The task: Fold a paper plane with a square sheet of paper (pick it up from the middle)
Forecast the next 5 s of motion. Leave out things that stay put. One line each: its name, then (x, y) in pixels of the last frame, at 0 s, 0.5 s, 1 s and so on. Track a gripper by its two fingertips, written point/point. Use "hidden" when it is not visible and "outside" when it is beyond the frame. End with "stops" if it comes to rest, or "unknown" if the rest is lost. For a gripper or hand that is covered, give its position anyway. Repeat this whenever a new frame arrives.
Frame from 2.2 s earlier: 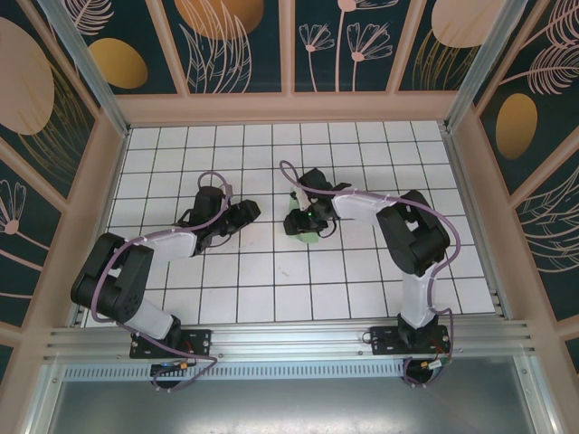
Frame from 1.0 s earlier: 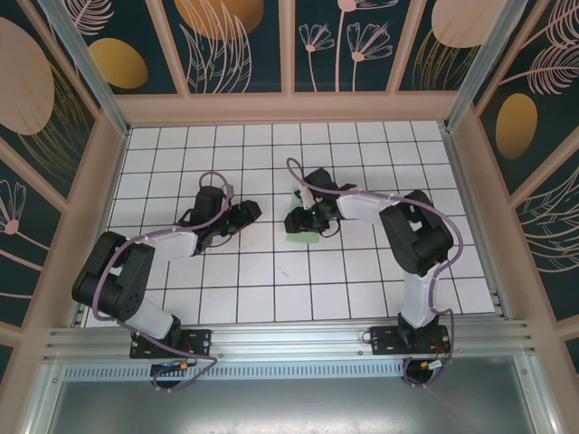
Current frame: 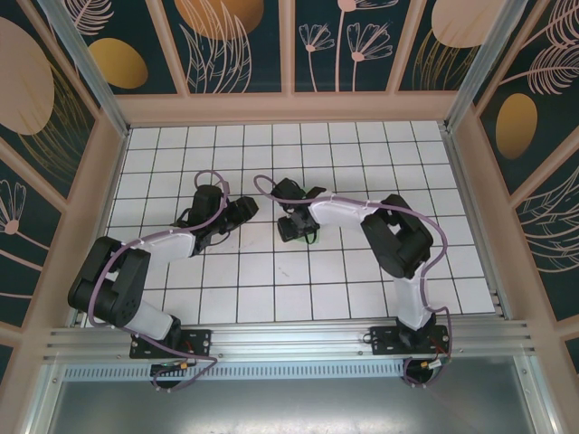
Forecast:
robot's left gripper: (243, 214)/(255, 206) (245, 215)/(256, 207) (250, 218)/(261, 210) (260, 211)/(271, 203) (288, 205)/(297, 196) (295, 208)/(303, 198) (303, 207)/(308, 198) stops
robot's right gripper: (288, 235)/(302, 230) (291, 232)/(302, 230) (296, 230)/(304, 230) (300, 229)/(306, 230) (303, 228)/(309, 228) (302, 228)/(309, 229) (300, 222)/(313, 223) (285, 233)/(307, 225) (286, 237)/(312, 225) (300, 230)/(307, 227) (304, 229)/(305, 228)

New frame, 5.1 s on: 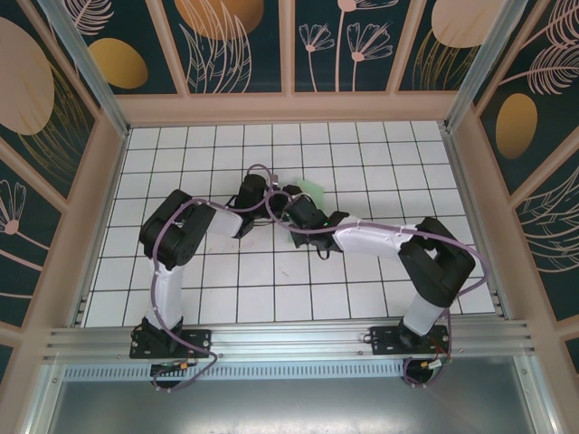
light green folded paper: (308, 212) (301, 221) (294, 234) (295, 238) (296, 237) (297, 235) stops
robot's left gripper: (301, 205)/(305, 196) (284, 205)/(292, 196) (271, 209)/(280, 201) (278, 219)/(285, 214) (286, 226)/(293, 220) (292, 229)/(297, 223) (292, 229)/(298, 223) (292, 229)/(298, 222) (292, 226)/(298, 220) (288, 235)/(292, 232) (289, 241)/(291, 239)
robot's right gripper: (304, 227)/(305, 227) (299, 230)/(300, 230) (298, 249)/(299, 248) (299, 249)/(299, 249) (298, 246)/(298, 246) (298, 245)/(299, 245) (298, 247)/(302, 247) (305, 242)/(306, 242) stops

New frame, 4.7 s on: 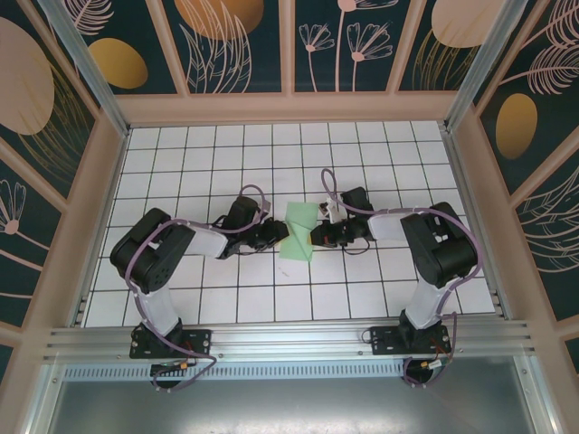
robot's right gripper: (308, 242)/(309, 242) (307, 242)/(308, 242) (305, 238)/(306, 238) (308, 238)/(308, 238) (306, 232)/(306, 232) (307, 233)/(307, 233) (307, 234)/(308, 234) (307, 235)/(308, 235) (306, 231)/(306, 231) stops

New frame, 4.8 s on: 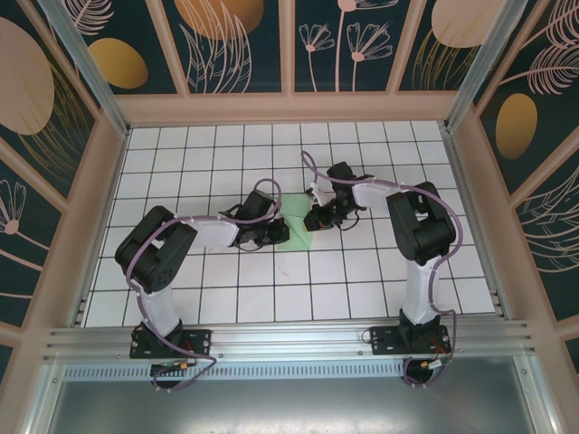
robot's left gripper: (285, 236)/(287, 236) (285, 236)/(287, 236) (285, 236)/(287, 236) (282, 234)/(285, 233) (280, 223)/(286, 221) (287, 214)/(293, 212) stops

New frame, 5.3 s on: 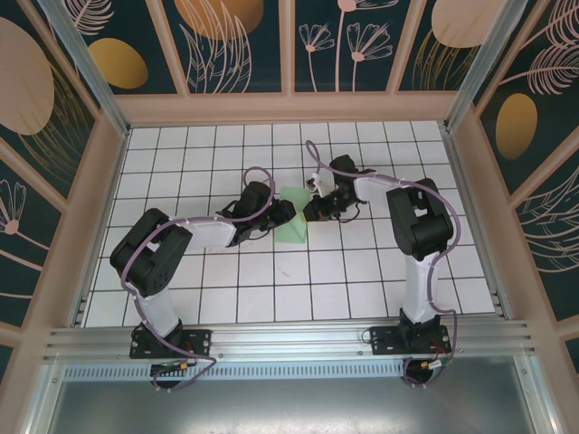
light green folded paper: (292, 215) (292, 215) (290, 213) (287, 211) (288, 210) (289, 217) (291, 238) (287, 241) (288, 241) stops
robot's left gripper: (287, 213)/(293, 210) (281, 228)/(285, 226) (284, 231)/(287, 230) (284, 231)/(287, 230) (282, 230)/(285, 229) (280, 221)/(284, 219) (265, 228)/(270, 226) (265, 242)/(268, 241) (272, 251)/(275, 250) stops
robot's right gripper: (303, 220)/(304, 220) (302, 221)/(303, 221) (301, 218)/(302, 218) (301, 216)/(302, 216) (301, 214)/(302, 214) (301, 225)/(302, 225) (289, 249)/(289, 249) (281, 245)/(281, 245) (286, 247)/(287, 247) stops

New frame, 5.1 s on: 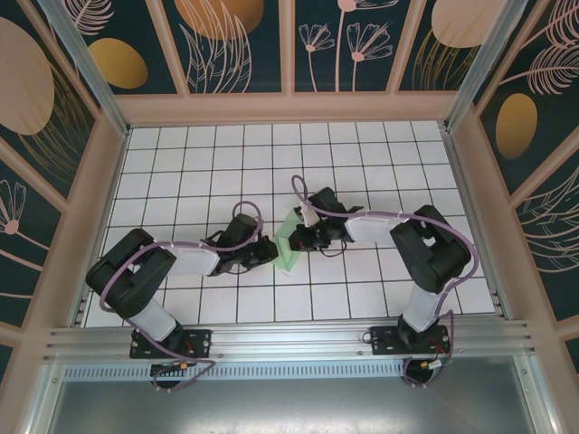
robot's left gripper: (275, 254)/(277, 253) (276, 252)/(277, 251) (276, 251)/(278, 251) (274, 250)/(277, 249) (277, 243)/(281, 241) (286, 241)/(289, 240) stops
robot's right gripper: (290, 248)/(290, 248) (295, 246)/(295, 246) (296, 244)/(297, 244) (296, 245)/(297, 245) (297, 247)/(297, 247) (296, 246)/(297, 246) (298, 244)/(298, 244) (301, 234)/(305, 234) (292, 252)/(292, 252) (293, 256)/(294, 256) (295, 260)/(296, 260)

